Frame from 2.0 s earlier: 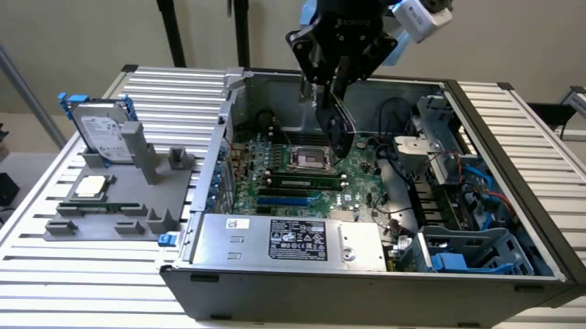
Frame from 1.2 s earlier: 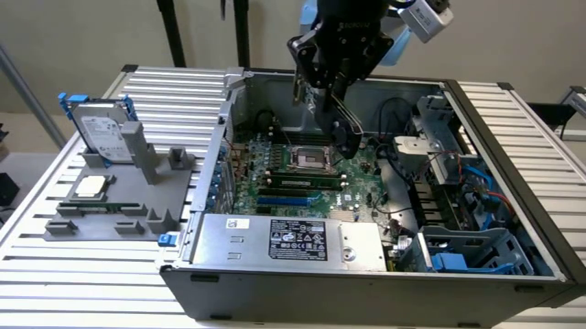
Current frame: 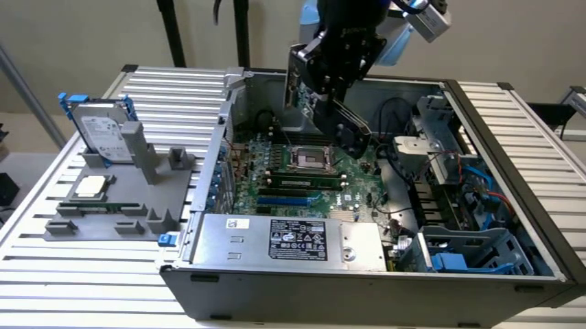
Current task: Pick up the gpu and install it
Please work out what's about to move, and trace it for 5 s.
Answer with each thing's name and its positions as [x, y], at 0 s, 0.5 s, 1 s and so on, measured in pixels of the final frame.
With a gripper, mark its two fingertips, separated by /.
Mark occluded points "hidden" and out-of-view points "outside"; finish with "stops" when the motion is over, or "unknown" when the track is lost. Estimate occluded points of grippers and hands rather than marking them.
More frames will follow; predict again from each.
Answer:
graphics card with black cooler: [328, 117] [327, 117] [326, 117] [326, 117] [325, 117] [324, 117] [323, 118] [322, 121] [321, 124] [320, 127] [316, 131]
gripper: [332, 108]/[323, 111] [332, 109]/[323, 113] [331, 110]/[324, 115] [331, 110]/[324, 115] [330, 109]/[324, 115] [329, 110]/[324, 116] [328, 111]/[324, 118] [327, 114]/[324, 120] [326, 117]/[324, 124] [324, 120]/[324, 128] [322, 125]/[321, 133]

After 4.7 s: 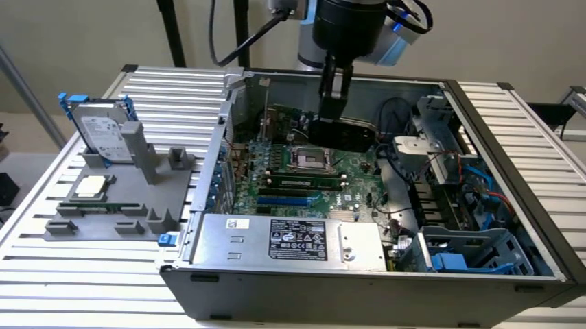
graphics card with black cooler: [319, 128] [315, 134] [312, 141] [309, 149] [297, 154] [288, 157] [285, 161] [284, 164] [283, 167] stops
gripper: [323, 122]/[323, 129] [320, 128]/[320, 135] [317, 136]/[316, 143] [313, 144]/[313, 152] [300, 149]/[299, 157] [292, 152]/[290, 160] [291, 155]/[290, 163] [290, 159]/[289, 167] [289, 163]/[289, 171] stops

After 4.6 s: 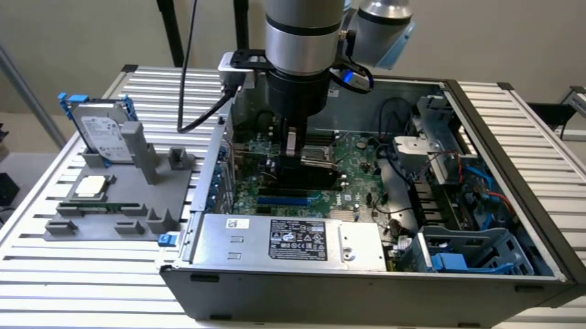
graphics card with black cooler: [283, 169] [282, 170] [282, 171] [281, 173] [280, 176] [279, 180] stops
gripper: [289, 164]/[289, 172] [289, 164]/[289, 172] [289, 164]/[289, 172] [286, 168]/[286, 176] [286, 172]/[285, 180] [285, 175]/[285, 183] stops

